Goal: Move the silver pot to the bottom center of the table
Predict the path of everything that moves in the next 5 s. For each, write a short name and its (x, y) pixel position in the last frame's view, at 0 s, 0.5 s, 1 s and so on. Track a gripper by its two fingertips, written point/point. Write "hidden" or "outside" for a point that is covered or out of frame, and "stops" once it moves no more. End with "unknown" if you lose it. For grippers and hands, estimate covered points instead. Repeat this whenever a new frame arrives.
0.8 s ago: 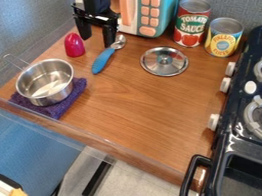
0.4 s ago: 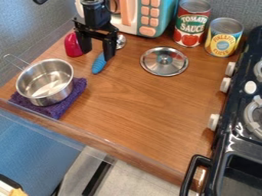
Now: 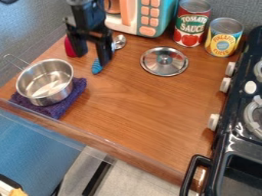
silver pot: (45, 82) (41, 84) (41, 84) (39, 83) (47, 73) (36, 77) (24, 82) (22, 81) (24, 83) (74, 91) (124, 98)
purple cloth: (48, 93) (48, 93) (48, 93) (48, 93) (48, 93) (48, 93) (48, 93) (48, 93) (48, 93) (62, 94) (76, 94)
black robot gripper: (83, 55)/(104, 66) (81, 78)/(102, 89) (82, 68)/(103, 80) (73, 78)/(94, 90) (68, 88)/(89, 99) (56, 84)/(77, 95) (45, 81)/(66, 91) (40, 83)/(61, 94) (43, 86)/(50, 91) (94, 99)/(100, 103) (144, 111)/(150, 115)

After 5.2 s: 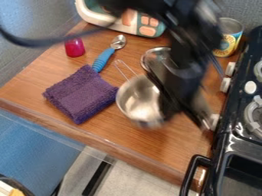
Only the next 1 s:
silver pot: (144, 101) (152, 118) (130, 123)
black robot gripper: (165, 116)/(169, 119) (170, 140)/(175, 145) (143, 137)/(156, 149)

